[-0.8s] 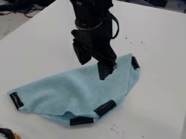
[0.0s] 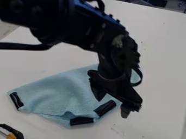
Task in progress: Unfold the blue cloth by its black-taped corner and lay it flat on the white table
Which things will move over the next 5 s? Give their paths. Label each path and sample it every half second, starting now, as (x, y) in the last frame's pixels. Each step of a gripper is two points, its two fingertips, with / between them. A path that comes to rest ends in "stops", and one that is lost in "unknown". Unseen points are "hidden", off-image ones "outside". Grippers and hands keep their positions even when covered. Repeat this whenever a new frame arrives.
blue cloth with black-taped corners: (80, 92) (80, 92) (80, 92) (80, 92) (80, 92) (80, 91) (80, 89) (78, 84) (76, 80) (74, 76) (73, 76)
black robot gripper: (99, 100)/(124, 117) (99, 100)/(122, 115) (99, 100)/(119, 114) (102, 102)/(117, 112) (106, 104)/(113, 108) (107, 92)/(110, 94) (98, 66)/(101, 67) (85, 48)/(88, 50) (78, 42)/(80, 44) (72, 38)/(75, 39) (69, 32)/(74, 38)

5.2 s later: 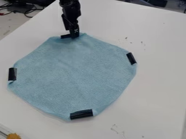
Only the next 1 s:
black robot gripper: (67, 30)/(74, 38) (66, 20)/(73, 29) (67, 19)/(76, 28)

